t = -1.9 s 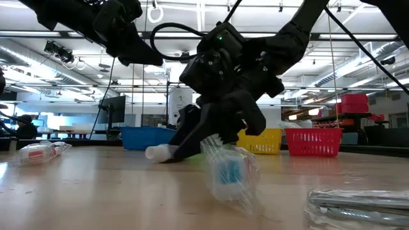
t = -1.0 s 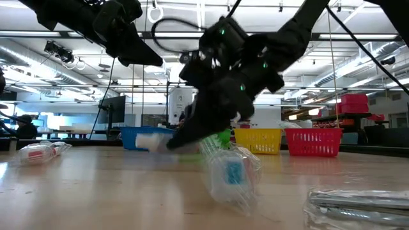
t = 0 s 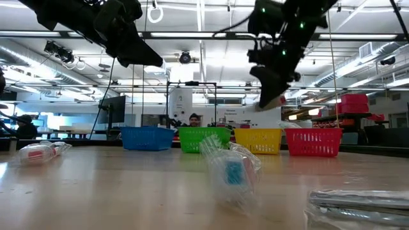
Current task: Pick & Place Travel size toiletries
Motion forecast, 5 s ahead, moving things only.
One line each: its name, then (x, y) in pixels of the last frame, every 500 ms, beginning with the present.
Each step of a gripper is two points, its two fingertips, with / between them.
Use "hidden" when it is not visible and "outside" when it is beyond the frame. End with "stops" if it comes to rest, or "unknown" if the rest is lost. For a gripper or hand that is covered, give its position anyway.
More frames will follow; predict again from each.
small white toothpaste tube: (269, 103) (265, 119) (261, 141) (261, 145) (261, 145) (261, 145) (261, 145) hidden hidden (261, 145) (261, 145)
wrapped blue toothbrush: (233, 169) (233, 169) (233, 169) (233, 169) (233, 169) (233, 169) (233, 169) (219, 167) (213, 152) (249, 102) (295, 86)
robot's right gripper: (261, 106)/(263, 105) (253, 123)/(257, 124) (235, 109)/(240, 112) (225, 64)/(218, 77) (248, 87)/(218, 103) (253, 138)/(219, 139) (253, 142)/(220, 143) (247, 186)/(216, 178) (226, 177)/(219, 176) (244, 93)/(243, 93) (288, 75)/(290, 74)

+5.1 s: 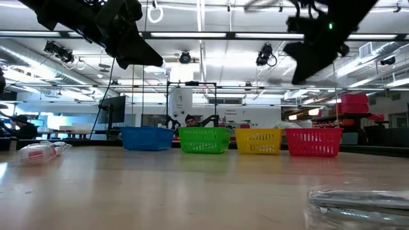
wrapped blue toothbrush: (304, 82) (305, 113) (304, 125) (302, 130) stops
robot's left gripper: (162, 63)/(162, 61) (162, 63)/(162, 61) (162, 63)/(162, 61) (162, 64)/(162, 61) (162, 64)/(162, 61) (162, 64)/(162, 61) (162, 63)/(162, 61) (162, 63)/(162, 60) (160, 63)/(160, 60) (158, 72)/(158, 69) (158, 72)/(158, 69)
robot's right gripper: (293, 83)/(295, 82) (294, 117)/(296, 116) (286, 125)/(292, 124) (258, 99)/(268, 99) (236, 75)/(241, 81) (237, 70)/(241, 76) (232, 52)/(230, 65) outside/(210, 20) outside/(376, 85) outside outside

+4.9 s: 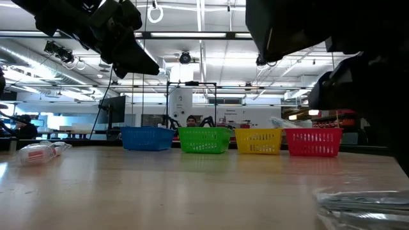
wrapped metal nail clipper: (376, 210) (379, 207) (299, 120) (240, 73) (222, 80) (217, 80) (213, 80) (209, 80) (205, 85) (196, 100) (198, 115)
robot's left gripper: (158, 72)/(158, 69) (158, 72)/(158, 69) (158, 71)/(157, 67) (170, 49)/(170, 44) (177, 69)/(181, 59) (199, 80)/(204, 69) (208, 83)/(211, 77) (209, 82)/(211, 78) (208, 83)/(209, 81) (198, 102)/(200, 101) (204, 126)/(207, 126)
robot's right gripper: outside outside (281, 63)/(278, 63) (254, 86)/(255, 84) (228, 86)/(229, 83) (221, 84)/(222, 82) (215, 82)/(216, 80) (215, 83)/(216, 80) (212, 82)/(214, 78) (222, 86)/(226, 82) (221, 85)/(224, 82)

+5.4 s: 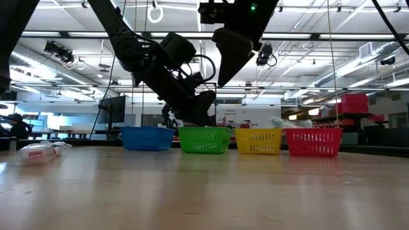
wrapped metal nail clipper: (199, 127) (202, 142) stops
flat white sachet: hidden hidden hidden hidden hidden hidden hidden hidden (42, 130) (80, 124) (143, 114)
robot's left gripper: (204, 125)/(210, 125) (206, 107)/(213, 106) (156, 88)/(158, 85) (103, 104)/(96, 102) (91, 118)/(82, 116) (40, 87)/(11, 73) outside outside outside (123, 122)/(113, 125) (177, 112)/(177, 113)
robot's right gripper: (220, 85)/(224, 82) (221, 88)/(224, 86) (228, 92)/(230, 91) (233, 109)/(235, 108) (180, 104)/(186, 107) (183, 110)/(190, 112) (185, 112)/(191, 113) (187, 113)/(192, 114) (182, 108)/(188, 111) (175, 95)/(178, 98) (172, 97)/(178, 98)

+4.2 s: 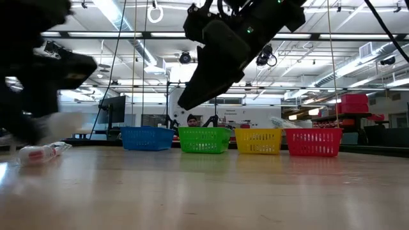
flat white sachet: (42, 130) (105, 120) (169, 111) (181, 109) (181, 109) (197, 121) (235, 105) (257, 110) (259, 132) (259, 140) (259, 141)
robot's left gripper: (54, 138)/(32, 143) (149, 123)/(145, 125) (181, 110)/(181, 112) (183, 110)/(183, 111) (183, 110)/(183, 111) (182, 110)/(183, 112) (182, 110)/(184, 112) (185, 107)/(188, 108) (186, 106)/(188, 107) (186, 107)/(188, 107) (139, 120)/(123, 117)
robot's right gripper: (180, 105)/(185, 108) (172, 91)/(175, 95) (183, 109)/(188, 106) (191, 116)/(193, 114) (192, 116)/(193, 114) (197, 120)/(198, 118) (249, 103)/(249, 100) (260, 116)/(265, 114) (261, 124)/(269, 121) (236, 110)/(246, 109) (208, 86)/(214, 90)

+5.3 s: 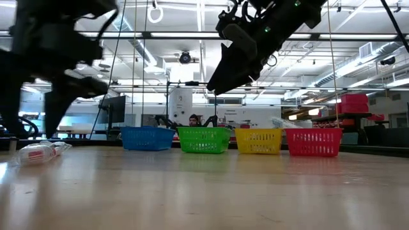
wrapped red toothbrush: (43, 153) (42, 153) (40, 153) (56, 149) (124, 120) (183, 81) (196, 66) (198, 61) (199, 57) (199, 61) (209, 68)
robot's left gripper: (50, 137)/(15, 134) (59, 141)/(24, 145) (56, 156)/(21, 161) (49, 158)/(42, 159) (146, 122)/(145, 123) (206, 53)/(206, 52) (207, 51)/(207, 50) (208, 42)/(209, 42) (208, 40)/(209, 39) (206, 47)/(207, 46) (203, 57)/(206, 54)
robot's right gripper: (208, 89)/(215, 93) (208, 88)/(215, 93) (208, 86)/(213, 93) (207, 85)/(212, 92) (203, 72)/(209, 74) (234, 40)/(237, 49) (217, 39)/(217, 55) (198, 45)/(201, 63) (187, 50)/(191, 62) (190, 61)/(191, 63) (192, 67)/(192, 68)

